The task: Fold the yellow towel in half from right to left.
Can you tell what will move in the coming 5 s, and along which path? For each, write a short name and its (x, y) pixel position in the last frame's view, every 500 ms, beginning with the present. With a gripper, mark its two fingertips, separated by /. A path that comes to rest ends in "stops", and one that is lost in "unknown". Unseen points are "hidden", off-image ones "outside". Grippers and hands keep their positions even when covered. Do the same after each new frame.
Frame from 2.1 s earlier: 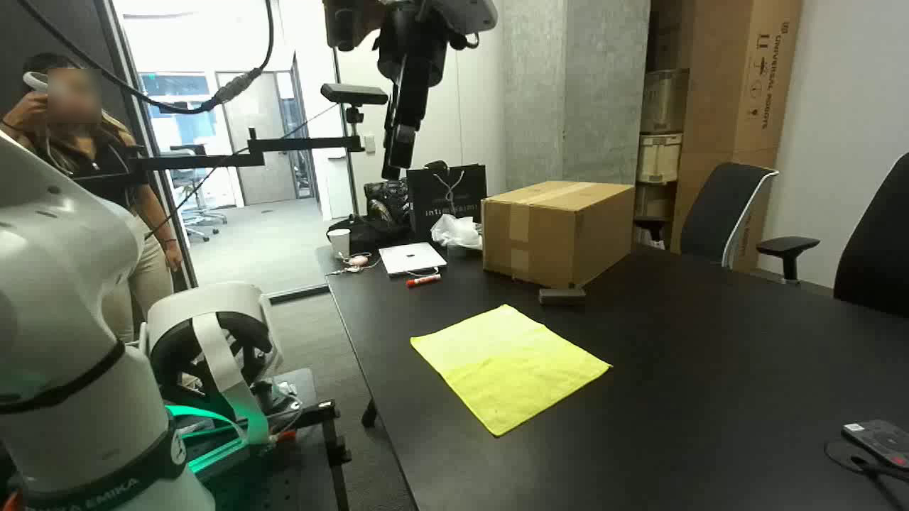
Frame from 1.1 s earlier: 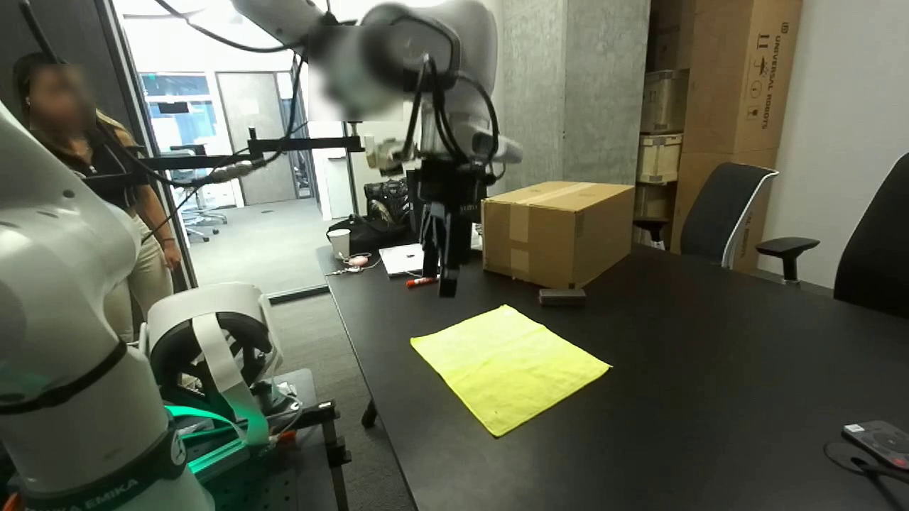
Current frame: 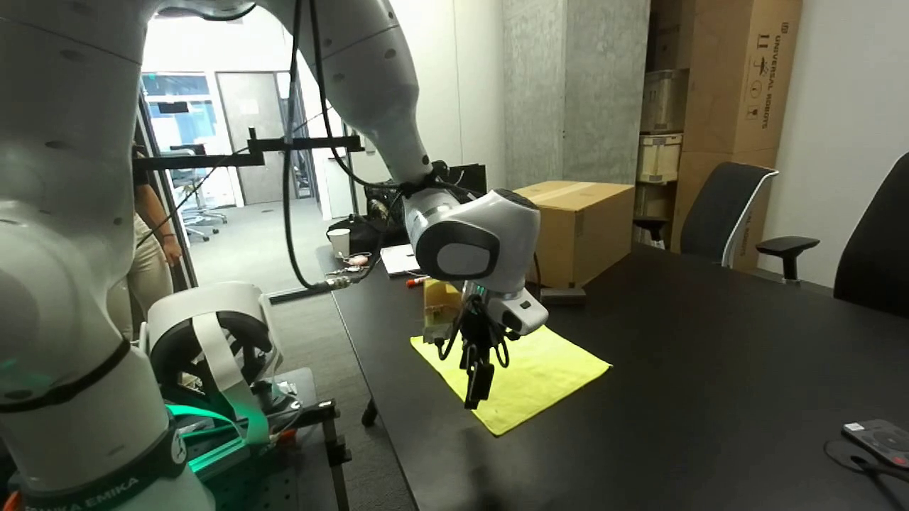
yellow towel: (507, 365) (507, 365) (507, 365) (507, 365) (507, 365) (506, 364) (506, 364) (506, 363) (510, 359) (516, 351) (522, 339)
gripper: (470, 407)/(464, 371) (485, 418)/(478, 384) (492, 437)/(484, 400) (506, 445)/(497, 407) (510, 441)/(499, 404) (508, 437)/(499, 409) (493, 419)/(490, 413) (483, 408)/(481, 404) (504, 382)/(501, 378) (537, 349)/(534, 345) (534, 328)/(531, 326)

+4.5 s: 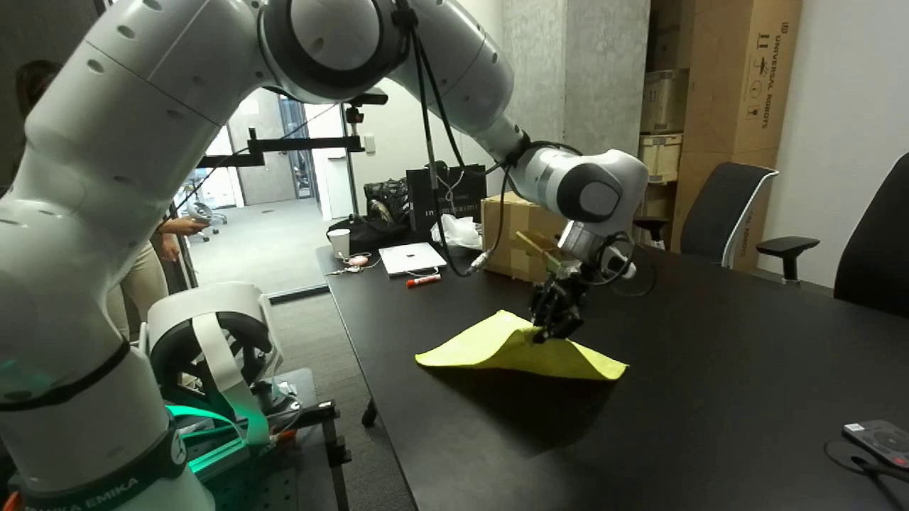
yellow towel: (517, 351) (523, 339) (529, 326) (533, 316) (514, 322) (495, 327) (489, 317) (488, 332) (490, 346) stops
gripper: (538, 346)/(535, 343) (533, 328)/(529, 326) (527, 320)/(524, 318) (528, 273)/(524, 272) (501, 271)/(497, 271) (498, 279)/(493, 279) (485, 260)/(480, 261) (475, 264)/(466, 265) (482, 265)/(450, 268) (508, 277)/(470, 280) (522, 297)/(492, 300)

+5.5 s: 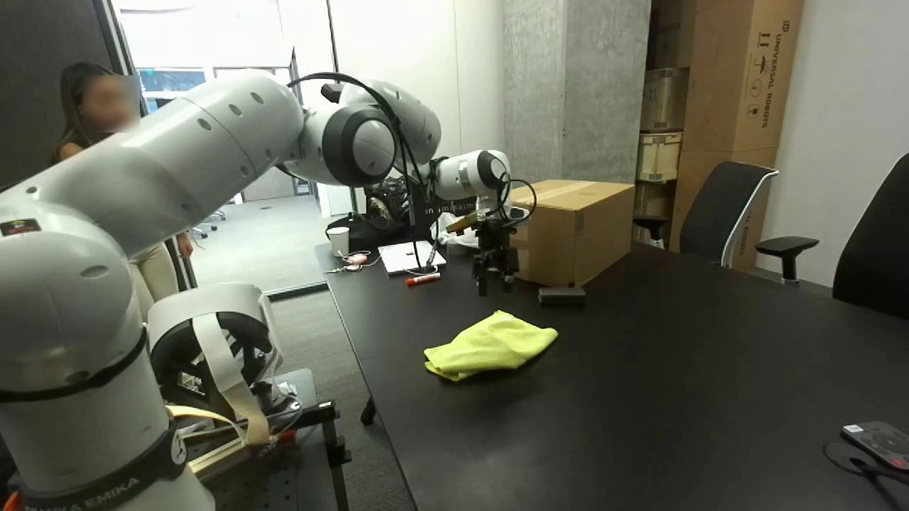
gripper: (508, 293)/(485, 297) (493, 294)/(474, 296) (493, 282)/(474, 277) (493, 287)/(474, 279) (483, 290)/(465, 283) (481, 297)/(463, 290) (479, 303)/(462, 295) (480, 300)/(464, 292) (473, 306)/(456, 298) (477, 310)/(458, 303) (479, 311)/(460, 304)

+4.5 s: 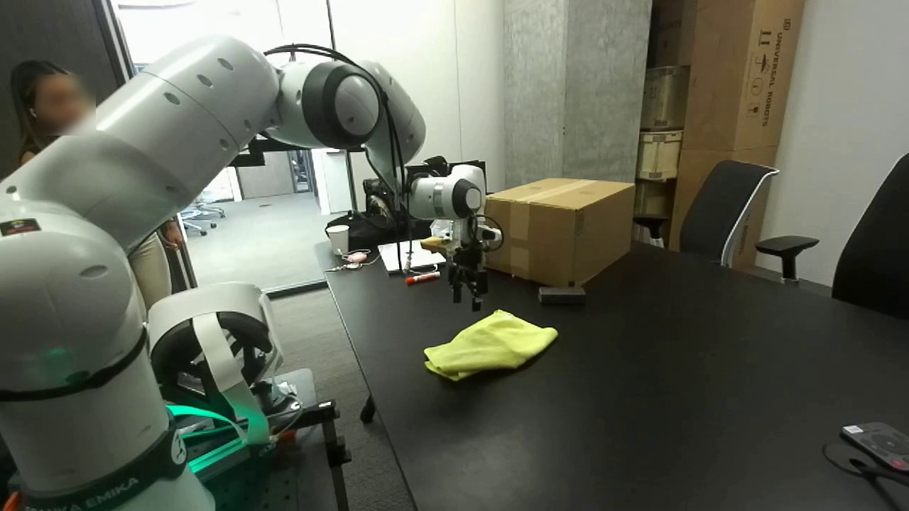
gripper: (477, 311)/(459, 304) (479, 311)/(460, 304) (483, 312)/(463, 307) (483, 319)/(463, 313) (486, 320)/(467, 314) (489, 320)/(469, 314) (494, 322)/(475, 316) (494, 323)/(483, 319) stops

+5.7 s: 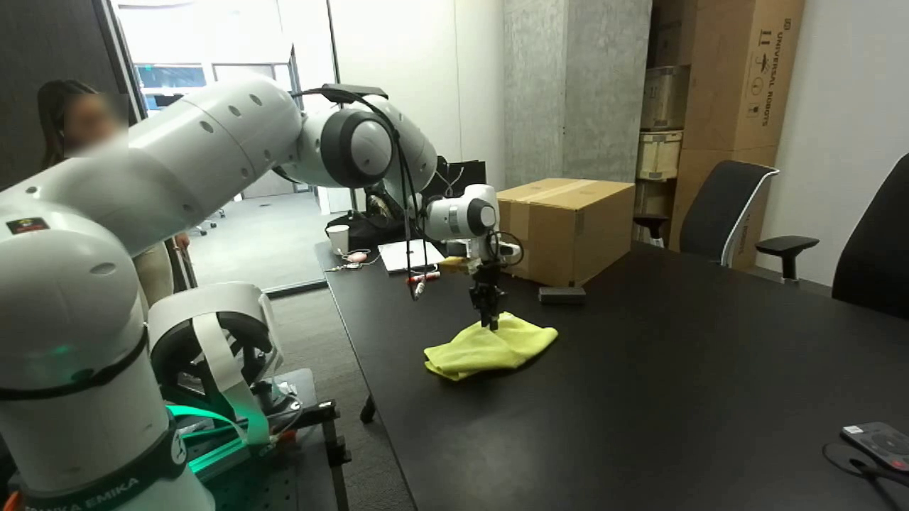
yellow towel: (490, 346) (490, 346) (490, 346) (490, 345) (491, 342) (487, 334) (474, 320) (465, 322) stops
gripper: (495, 329)/(487, 327) (496, 331)/(490, 329) (496, 331)/(494, 330) (497, 325)/(497, 325) (499, 315)/(498, 315) (494, 300)/(494, 299) (468, 276)/(468, 276) (446, 283)/(442, 282) (460, 281)/(440, 280) (516, 283)/(489, 283) (553, 313)/(524, 311)

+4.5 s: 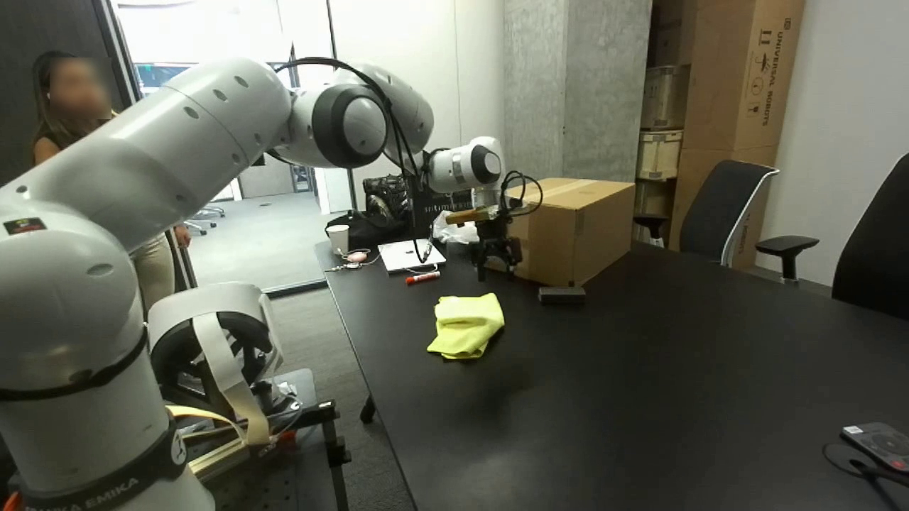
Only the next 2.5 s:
gripper: (513, 282)/(485, 282) (551, 310)/(523, 309) (550, 336)/(524, 330) (514, 329)/(493, 322) (464, 318)/(452, 307) (453, 299)/(445, 285)

